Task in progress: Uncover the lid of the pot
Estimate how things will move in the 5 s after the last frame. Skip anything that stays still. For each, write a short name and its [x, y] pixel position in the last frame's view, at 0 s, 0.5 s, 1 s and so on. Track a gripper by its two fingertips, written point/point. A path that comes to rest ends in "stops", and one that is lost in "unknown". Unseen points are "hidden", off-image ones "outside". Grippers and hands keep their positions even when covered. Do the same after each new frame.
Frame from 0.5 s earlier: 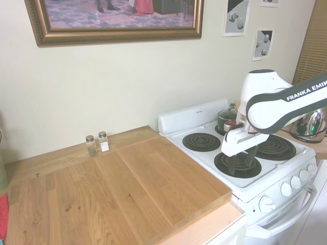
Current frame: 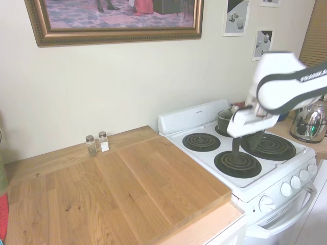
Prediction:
glass pot lid: [233, 114] [233, 114] [233, 114] [233, 114] [233, 114] [232, 112] [231, 109] [227, 110] [215, 118] [197, 131] [176, 150]
robot gripper: [235, 157]/[252, 150] [233, 138]/[249, 133] [232, 118]/[246, 116] [230, 103]/[243, 103] [230, 105]/[238, 105] [230, 103]/[236, 103] [230, 101]/[234, 101] [226, 102]/[228, 102] [214, 109]/[217, 109] [196, 121]/[199, 120] [174, 140]/[178, 139]

